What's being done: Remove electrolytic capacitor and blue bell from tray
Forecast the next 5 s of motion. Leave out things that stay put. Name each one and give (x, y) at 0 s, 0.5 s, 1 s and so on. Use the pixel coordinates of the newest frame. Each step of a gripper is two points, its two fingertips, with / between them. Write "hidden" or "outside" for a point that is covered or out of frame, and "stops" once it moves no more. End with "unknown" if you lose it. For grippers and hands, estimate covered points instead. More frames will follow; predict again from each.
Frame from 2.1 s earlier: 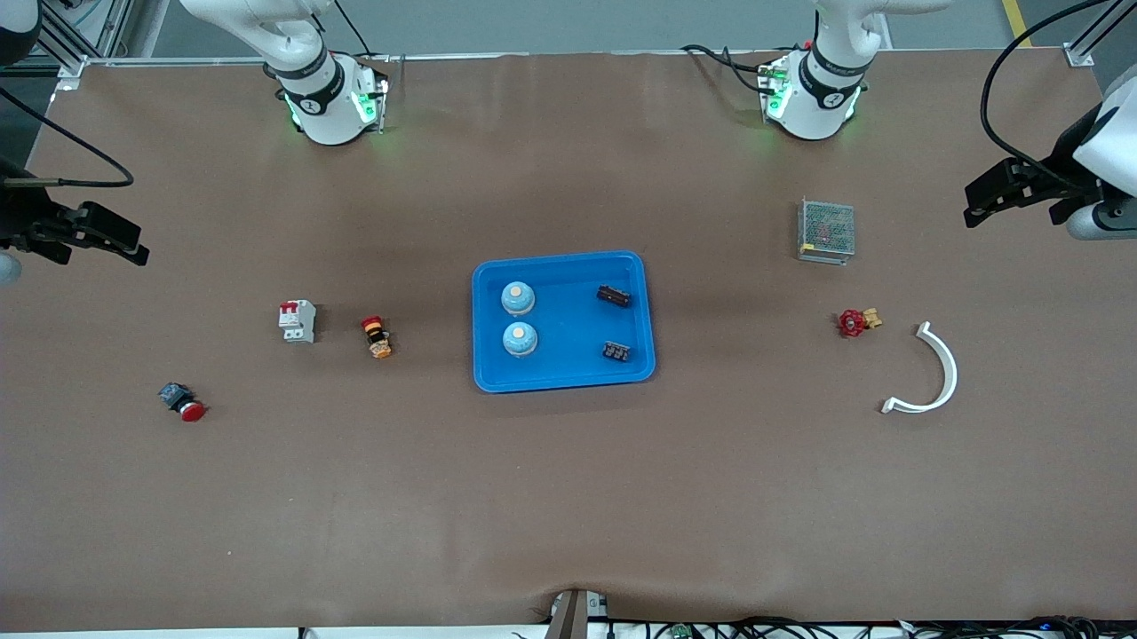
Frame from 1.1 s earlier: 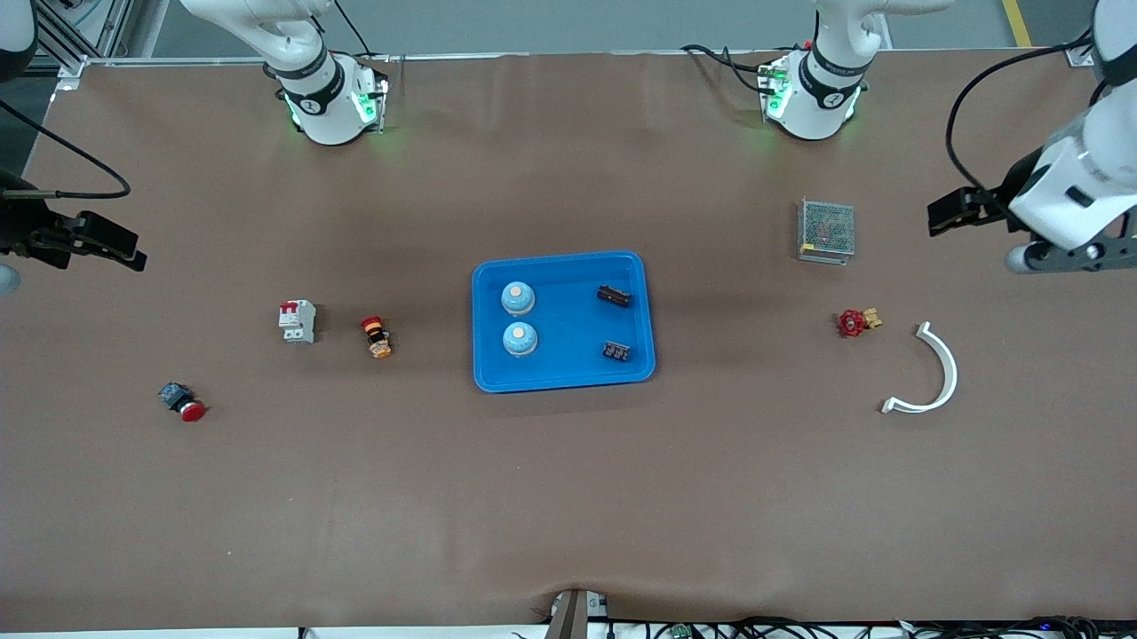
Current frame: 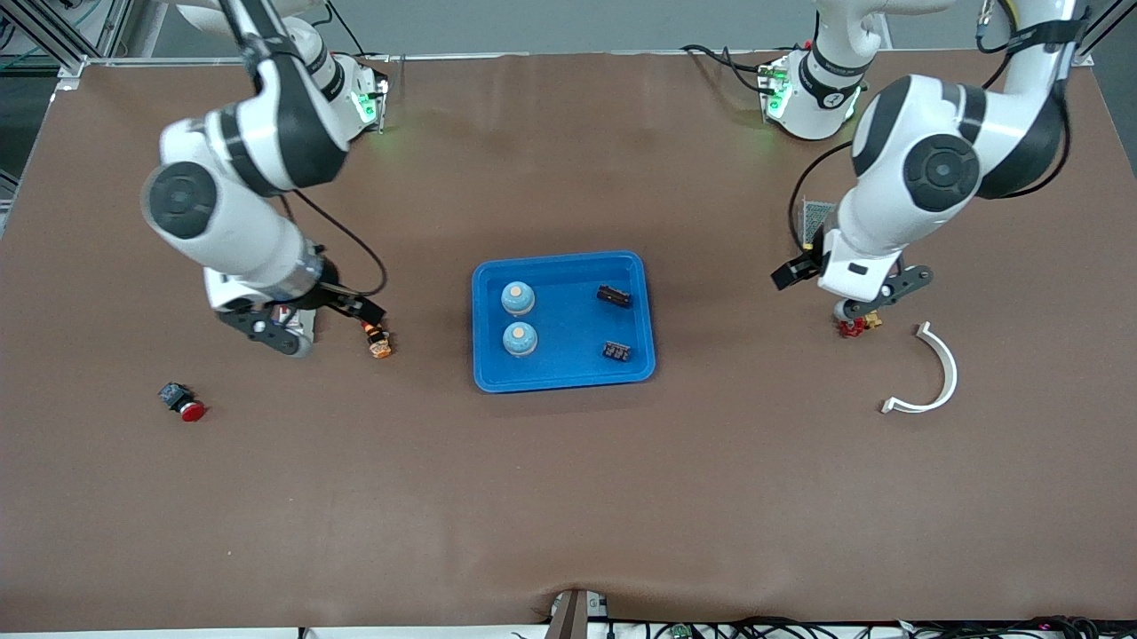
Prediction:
blue bell: (519, 339) (519, 339) (519, 339) (519, 339) (519, 339) (519, 339) (516, 339) hidden (361, 389) (313, 380) (249, 367)
robot's left gripper: (784, 283)/(832, 259) (696, 304)/(732, 272) (647, 314)/(671, 283) (623, 317)/(639, 292) (612, 309)/(625, 284) (612, 307)/(624, 284) (608, 305)/(616, 290) (607, 320)/(613, 307) (673, 324)/(681, 310) (748, 312)/(759, 300) (790, 289)/(803, 279)
robot's right gripper: (328, 298)/(375, 320) (425, 310)/(454, 348) (471, 323)/(486, 364) (492, 323)/(506, 364) (507, 317)/(521, 358) (513, 324)/(522, 354) (509, 323)/(521, 352) (449, 341)/(479, 359) (364, 378)/(400, 386) (295, 381)/(330, 381) (225, 370)/(259, 365)

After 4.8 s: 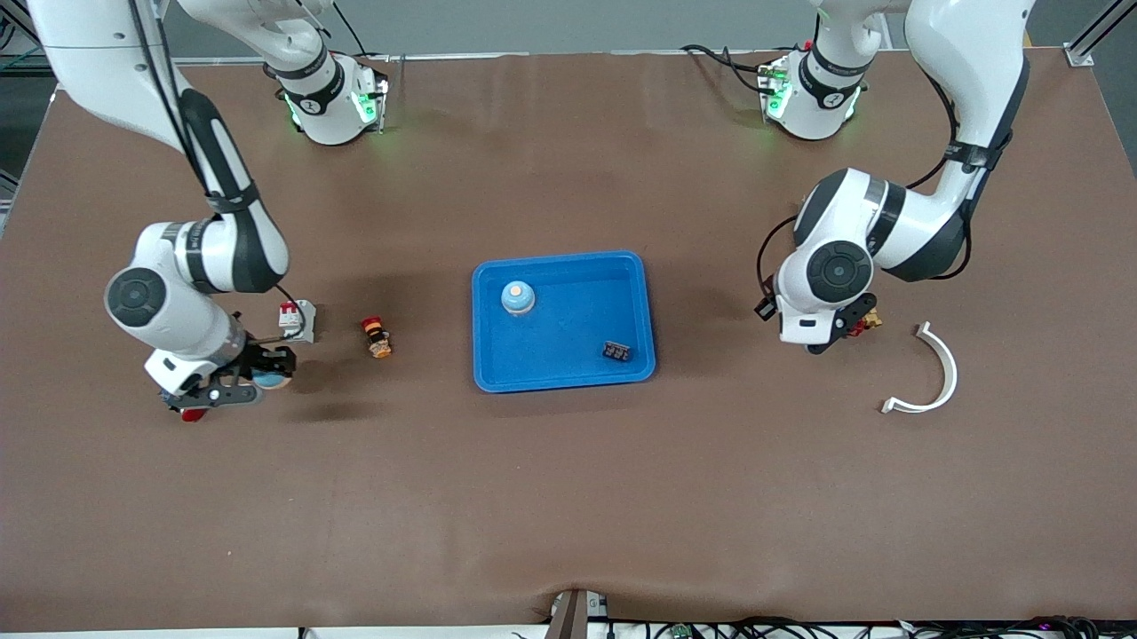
blue bell: (270, 373) (237, 366) (237, 373) (244, 378) stops
robot's left gripper: (774, 296)/(785, 286) (804, 289)/(816, 280) (815, 291)/(827, 282) (816, 295)/(828, 286) (811, 295)/(823, 286) (808, 297)/(821, 288) (803, 314)/(834, 290) (777, 324)/(811, 291) (715, 338)/(738, 296) (653, 357)/(669, 313) (619, 356)/(628, 320)
robot's right gripper: (253, 376)/(288, 373) (216, 367)/(249, 363) (217, 377)/(251, 373) (231, 386)/(263, 383) (228, 382)/(273, 381) (242, 361)/(282, 371) (338, 335)/(383, 340) (416, 307)/(463, 311) (472, 288)/(517, 292) (487, 293)/(530, 298) (491, 298)/(532, 306)

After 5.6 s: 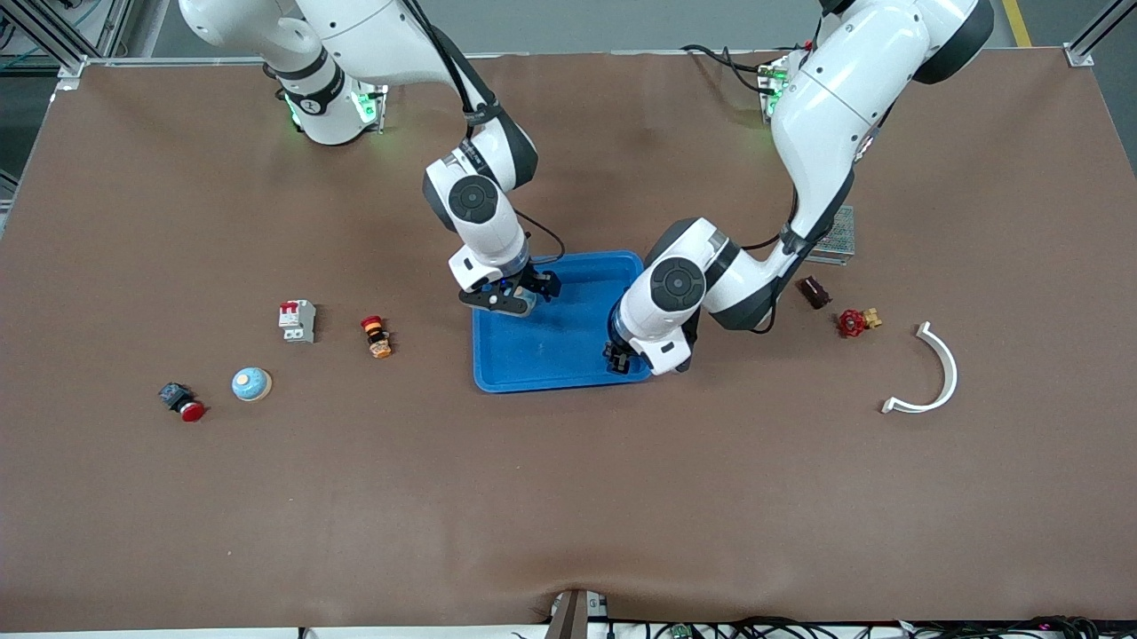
blue bell: (517, 296) (518, 299) (506, 312) (436, 346) (357, 382) (324, 394) (314, 398) (319, 394) (325, 389) (330, 384) (332, 382)
short black capacitor: (616, 351) (616, 351) (618, 359) (657, 356) (703, 351) (780, 341) (836, 336) (854, 341) (857, 350) (859, 359) (860, 362)
robot's left gripper: (612, 361)/(619, 329) (611, 359)/(617, 332) (612, 359)/(616, 344) (635, 353)/(639, 337) (703, 343)/(712, 328) (782, 333)/(794, 321) (835, 328)/(850, 318) (857, 339)/(872, 331) (863, 352)/(877, 344) (858, 358)/(872, 349) (852, 367)/(880, 346)
robot's right gripper: (506, 290)/(548, 297) (507, 297)/(536, 302) (493, 307)/(522, 314) (460, 322)/(492, 329) (339, 375)/(373, 377) (295, 394)/(328, 393) (297, 397)/(330, 396) (298, 392)/(330, 391) (304, 381)/(336, 380) (314, 378)/(345, 378) (316, 378)/(347, 378)

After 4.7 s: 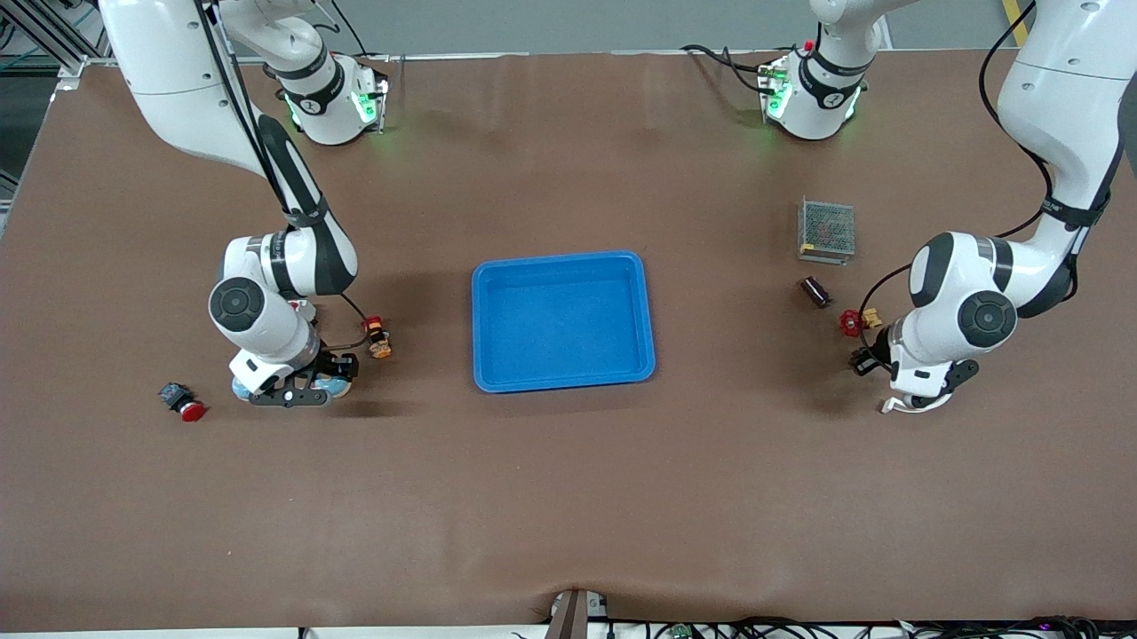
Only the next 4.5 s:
robot's left gripper: (856, 362)/(877, 348) (850, 372)/(886, 346) (870, 384)/(908, 356) (901, 389)/(946, 361) (944, 361)/(1003, 341) (975, 315)/(1039, 299) (985, 272)/(1059, 263) (988, 241)/(1061, 234) (960, 215)/(1035, 213) (964, 212)/(1040, 209)
robot's right gripper: (316, 378)/(347, 378) (316, 378)/(347, 378) (310, 377)/(350, 377) (294, 369)/(343, 369) (249, 374)/(302, 376) (143, 357)/(202, 363) (71, 313)/(138, 317) (55, 269)/(128, 272) (64, 265)/(137, 268) (65, 263)/(139, 264)

